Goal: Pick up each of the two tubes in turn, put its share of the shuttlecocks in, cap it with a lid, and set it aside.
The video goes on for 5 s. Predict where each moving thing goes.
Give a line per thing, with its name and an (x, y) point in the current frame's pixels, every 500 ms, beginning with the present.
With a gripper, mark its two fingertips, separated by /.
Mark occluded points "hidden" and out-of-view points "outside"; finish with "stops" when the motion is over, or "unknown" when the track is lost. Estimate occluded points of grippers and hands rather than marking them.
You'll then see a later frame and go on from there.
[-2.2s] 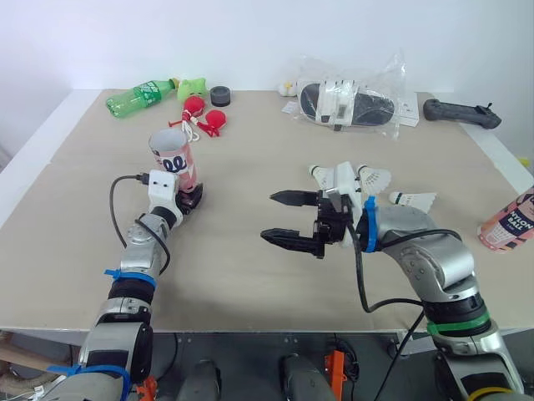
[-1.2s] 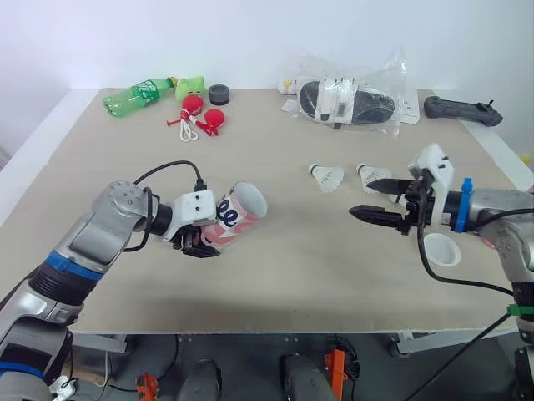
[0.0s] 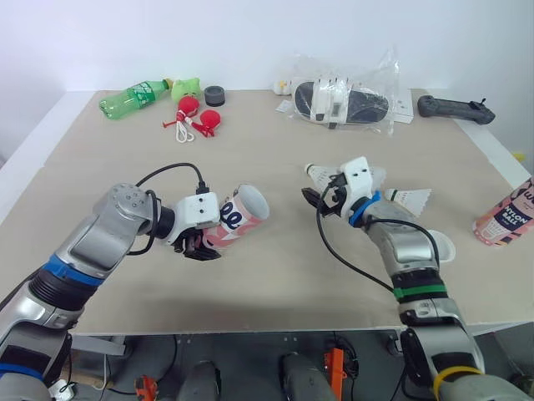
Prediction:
white shuttlecock: (326, 177) (326, 177) (305, 180) (288, 182) hidden hidden hidden hidden hidden hidden hidden
white shuttlecock: (413, 200) (413, 200) (413, 200) (413, 200) (413, 200) (413, 200) (415, 200) (417, 200) (419, 200) (355, 164) (273, 187)
left gripper: (219, 231)/(222, 256) (219, 231)/(222, 256) (221, 230)/(223, 255) (222, 230)/(225, 254) (224, 229)/(227, 254) (227, 229)/(229, 253) stops
right gripper: (329, 176)/(302, 190) (324, 173)/(314, 180) (306, 184)/(300, 190) (303, 192)/(297, 197) (357, 189)/(340, 198) (411, 186)/(384, 198) (422, 189)/(399, 200) (422, 194)/(407, 202) (421, 199)/(416, 205) (351, 175)/(347, 180) (283, 189)/(282, 206)

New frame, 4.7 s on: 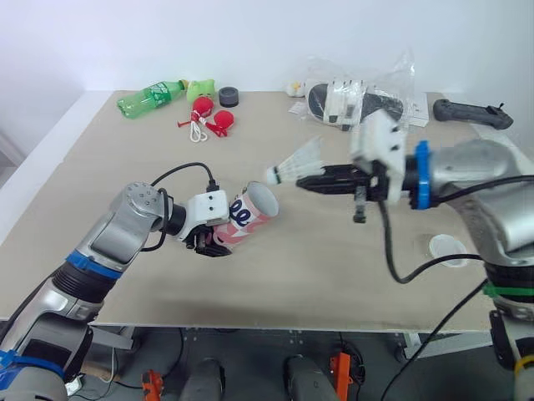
white shuttlecock: hidden hidden hidden (372, 174) (361, 155) (333, 146) (282, 175) (264, 198) (256, 204) hidden (253, 207)
white shuttlecock: (298, 164) (257, 203) (255, 205) (254, 206) hidden hidden hidden hidden hidden hidden hidden
right gripper: (299, 180)/(295, 184) (272, 195)/(273, 221) (328, 185)/(314, 210) (370, 174)/(347, 196) (358, 161)/(345, 173) (333, 158)/(329, 162) (291, 182)/(290, 192) (275, 189)/(276, 204) (268, 185)/(268, 193) (244, 206)/(245, 211) (246, 195)/(247, 199)

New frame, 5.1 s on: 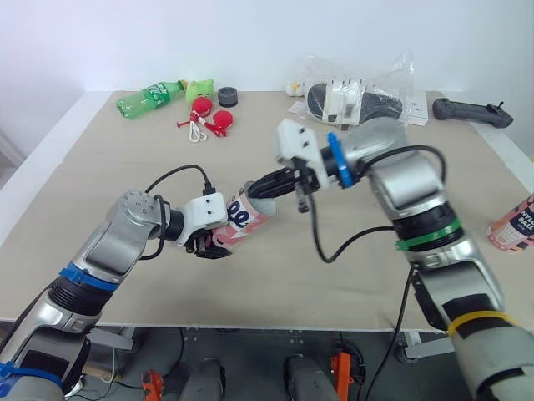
pink shuttlecock tube: (244, 216) (271, 211) (278, 216) (284, 221) (285, 221) (285, 223) (287, 224) (295, 227) (296, 227) stops
white shuttlecock: (253, 207) (275, 194) (280, 198) (283, 202) (284, 203) (285, 206) (286, 207) (295, 214) (297, 214) (300, 214) hidden
round white plastic lid: hidden (455, 253) (449, 249) (444, 246) (444, 246) (443, 246) (428, 236) (372, 174) (336, 164) (314, 176) (305, 193)
left gripper: (229, 229)/(232, 253) (267, 227)/(275, 251) (279, 230)/(292, 252) (289, 233)/(305, 254) (290, 234)/(306, 255) (290, 236)/(306, 257) (291, 237)/(306, 259) (293, 239)/(308, 262) stops
right gripper: (248, 191)/(249, 195) (344, 147)/(345, 189) (398, 178)/(402, 215) (440, 205)/(444, 238) (433, 215)/(436, 247) (432, 223)/(435, 248) (423, 222)/(424, 226) (372, 159)/(371, 163) (334, 148)/(333, 152) (308, 157)/(308, 162) (298, 175)/(299, 180)

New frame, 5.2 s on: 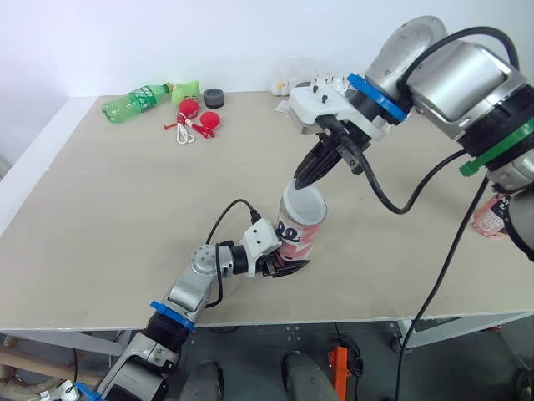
right gripper: (295, 183)/(296, 188) (294, 184)/(296, 189) (295, 179)/(296, 185) (298, 182)/(300, 187) (300, 189)/(302, 194) (285, 160)/(306, 196) (287, 179)/(301, 203) (289, 199)/(296, 210) (292, 210)/(295, 215) (298, 195)/(302, 207) (324, 156)/(329, 193)

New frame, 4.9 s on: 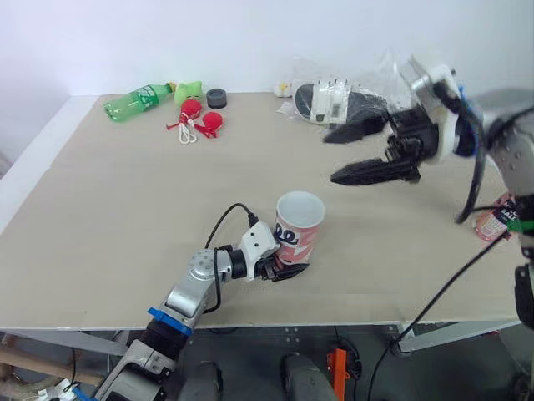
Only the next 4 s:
pink shuttlecock tube: (298, 230) (294, 231) (290, 231) (290, 231) (289, 228) (297, 211) (325, 203) (435, 176) (451, 180)
round white plastic lid: (300, 209) (297, 211) (294, 209) (293, 210) (291, 206) (303, 186) (333, 178) (448, 154) (469, 159)
left gripper: (295, 241)/(310, 265) (281, 236)/(295, 269) (247, 239)/(259, 272) (234, 241)/(247, 273) (238, 244)/(250, 278) (241, 231)/(255, 264) (244, 223)/(259, 256) (251, 208)/(269, 238) (252, 209)/(270, 239)
right gripper: (323, 140)/(330, 178) (326, 221)/(324, 255) (306, 240)/(295, 271) (292, 240)/(279, 269) (284, 235)/(270, 264) (296, 215)/(277, 238) (324, 210)/(303, 227) (436, 190)/(404, 192) (446, 196)/(414, 195)

